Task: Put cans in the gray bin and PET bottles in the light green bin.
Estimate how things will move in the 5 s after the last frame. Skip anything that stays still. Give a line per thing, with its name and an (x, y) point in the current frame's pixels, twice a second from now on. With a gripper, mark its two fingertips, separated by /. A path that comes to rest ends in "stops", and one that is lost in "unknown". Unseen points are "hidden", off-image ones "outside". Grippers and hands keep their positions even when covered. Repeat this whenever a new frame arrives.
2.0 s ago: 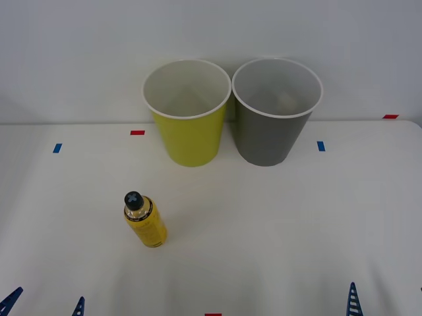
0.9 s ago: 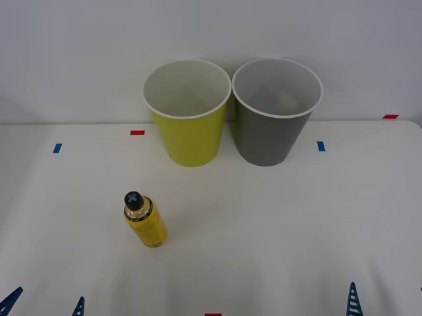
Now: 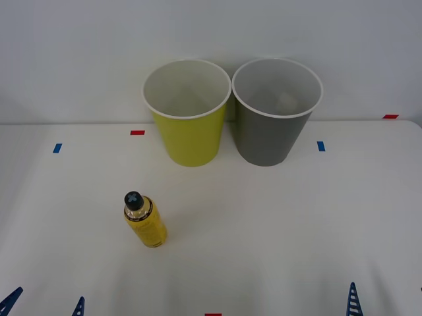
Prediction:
robot's left gripper: (80, 300)/(23, 291) (80, 300)/(23, 291) (85, 307)/(30, 297) (89, 308)/(38, 289) (116, 296)/(74, 267) (136, 277)/(99, 244) (152, 257)/(119, 225) (158, 240)/(125, 211) (170, 229)/(139, 201) (176, 222)/(145, 193) (175, 218)/(148, 193)

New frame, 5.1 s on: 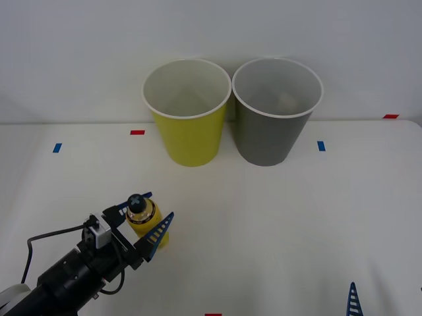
yellow PET bottle with black cap: (148, 223) (151, 220) (152, 212) (153, 203) (148, 189) (123, 162) (98, 134) (87, 100) (93, 57) (110, 28) (149, 24)
robot's left gripper: (171, 214)/(152, 196) (163, 208)/(158, 203) (164, 208)/(158, 203) (166, 200)/(161, 195) (164, 177)/(157, 172) (143, 146)/(136, 142) (122, 124)/(113, 120) (93, 85)/(84, 79) (92, 31)/(83, 26) outside outside

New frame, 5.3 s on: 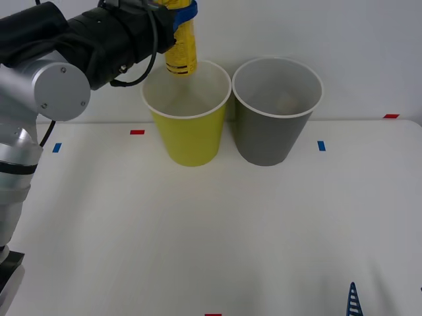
yellow PET bottle with black cap: (175, 21) (182, 68) (189, 115) (193, 115) stops
robot's left gripper: (189, 3)/(181, 1) (191, 7)/(184, 5) (204, 5)/outside (174, 23)/(127, 6) (135, 81)/(87, 64) (113, 107)/(60, 90) (115, 155)/(63, 142) (113, 211)/(65, 198) (95, 246)/(42, 236) (75, 270)/(18, 265) (72, 280)/(14, 276)

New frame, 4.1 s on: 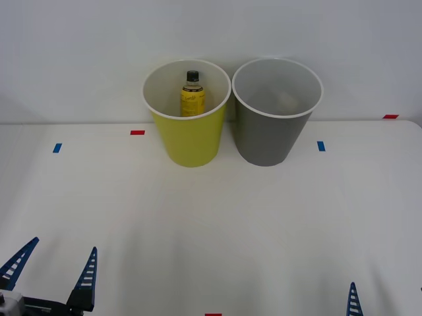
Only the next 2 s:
robot's left gripper: (92, 251)/(38, 242) (74, 273)/(16, 268) (72, 280)/(14, 276) stops

